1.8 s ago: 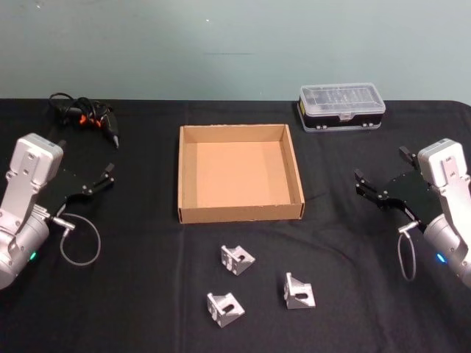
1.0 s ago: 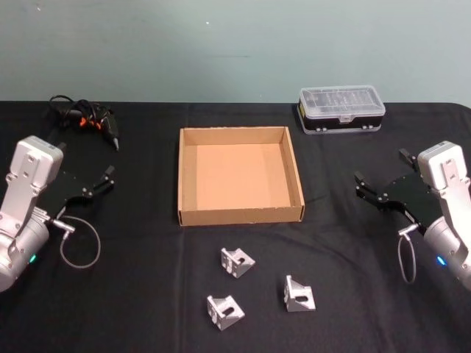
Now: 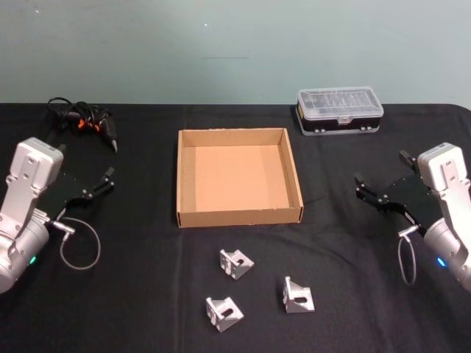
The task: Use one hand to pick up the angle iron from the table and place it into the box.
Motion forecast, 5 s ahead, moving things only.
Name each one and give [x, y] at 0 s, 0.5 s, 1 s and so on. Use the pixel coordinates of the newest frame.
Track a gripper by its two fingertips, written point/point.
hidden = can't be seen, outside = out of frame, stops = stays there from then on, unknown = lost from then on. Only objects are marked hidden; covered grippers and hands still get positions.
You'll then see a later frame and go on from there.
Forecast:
robot's right gripper: [360, 175]/[402, 153] [359, 172]/[400, 148] [353, 181]/[387, 143] [334, 242]/[348, 191] [327, 299]/[326, 245] [318, 317]/[315, 265] [309, 321]/[304, 270] [304, 311]/[300, 262] [295, 313]/[291, 265] [290, 314]/[286, 267] [289, 315]/[285, 271]

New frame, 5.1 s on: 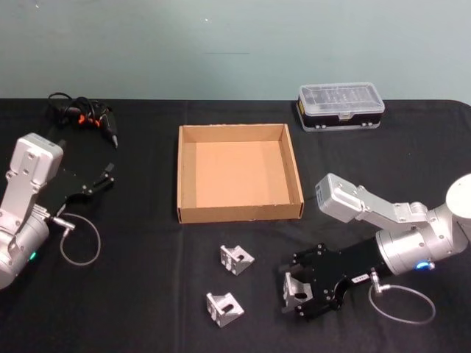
silver angle bracket: [298, 293] [297, 293] [301, 243] [295, 187] [286, 179] [277, 182] [268, 185] [266, 190] stops
robot's right gripper: [288, 313]/[284, 275] [288, 305]/[285, 282] [290, 258]/[291, 236] [281, 190]/[287, 169] [265, 175]/[273, 158] [256, 179]/[264, 163] [255, 187]/[264, 168] [261, 175]/[282, 141] [251, 185]/[276, 148] [227, 228]/[251, 189] [224, 274]/[246, 235]

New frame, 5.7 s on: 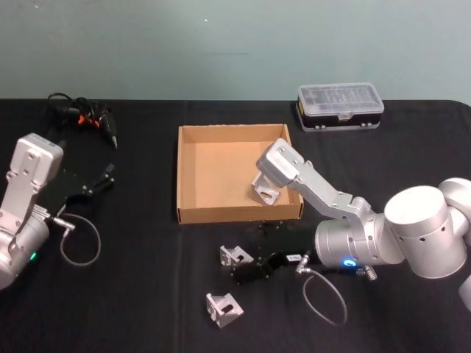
silver angle bracket: [236, 261] [236, 261] [236, 261] [233, 260] [242, 233] [252, 200] [264, 158] [272, 152] [272, 151] [270, 164] [272, 166]
robot's right gripper: [228, 272]/[250, 235] [221, 280]/[242, 242] [222, 277]/[236, 249] [229, 267]/[233, 259] [233, 258]/[235, 254] [256, 195]/[259, 191] [262, 158]/[265, 155] [270, 153]/[273, 150] [270, 152]/[273, 149] [267, 155]/[270, 152] [263, 156]/[276, 143]

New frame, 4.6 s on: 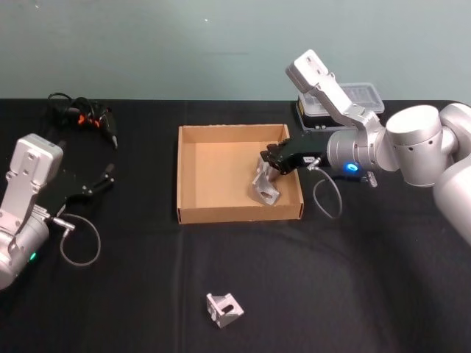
robot's right gripper: [266, 156]/[270, 152] [262, 153]/[279, 137] [248, 170]/[277, 138] [229, 220]/[258, 182] [214, 277]/[242, 236] [215, 319]/[240, 274] [211, 330]/[234, 285] [209, 332]/[233, 288] [205, 339]/[228, 295] [205, 335]/[223, 300] [211, 323]/[219, 308]

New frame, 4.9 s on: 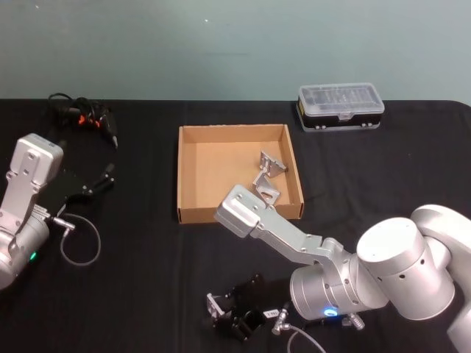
silver angle bracket: [222, 309] [219, 310] [227, 276] [263, 196] [240, 181] [229, 178] [226, 183] [223, 188] stops
robot's right gripper: [210, 325]/[219, 307] [216, 315]/[219, 310] [226, 281]/[229, 277] [263, 198]/[266, 194] [241, 177]/[243, 173] [220, 180]/[222, 176] [220, 181]/[222, 178] [218, 186]/[223, 180] [219, 172]/[237, 151] [264, 158]/[298, 127] [341, 164]/[384, 139]

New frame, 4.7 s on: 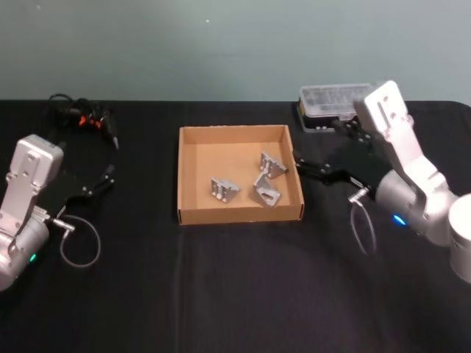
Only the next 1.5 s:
robot's right gripper: [298, 156]/[336, 127] [347, 166]/[390, 143] [344, 166]/[386, 142] [343, 165]/[386, 141]

